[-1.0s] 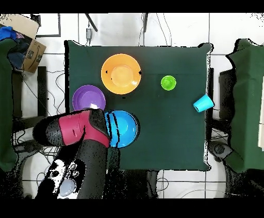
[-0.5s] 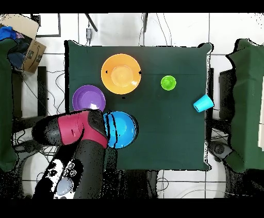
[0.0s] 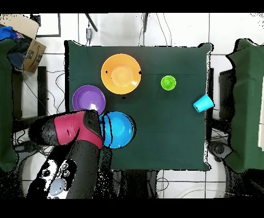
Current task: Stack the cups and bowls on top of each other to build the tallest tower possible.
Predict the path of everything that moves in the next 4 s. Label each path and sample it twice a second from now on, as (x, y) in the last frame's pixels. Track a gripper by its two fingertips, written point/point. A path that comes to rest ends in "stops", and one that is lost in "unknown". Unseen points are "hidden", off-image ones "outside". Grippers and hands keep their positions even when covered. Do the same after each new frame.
blue bowl: (115, 130) (111, 128) (110, 128) stops
gripper: (105, 120)/(105, 120) (102, 119)/(102, 119) (99, 117)/(99, 117) stops

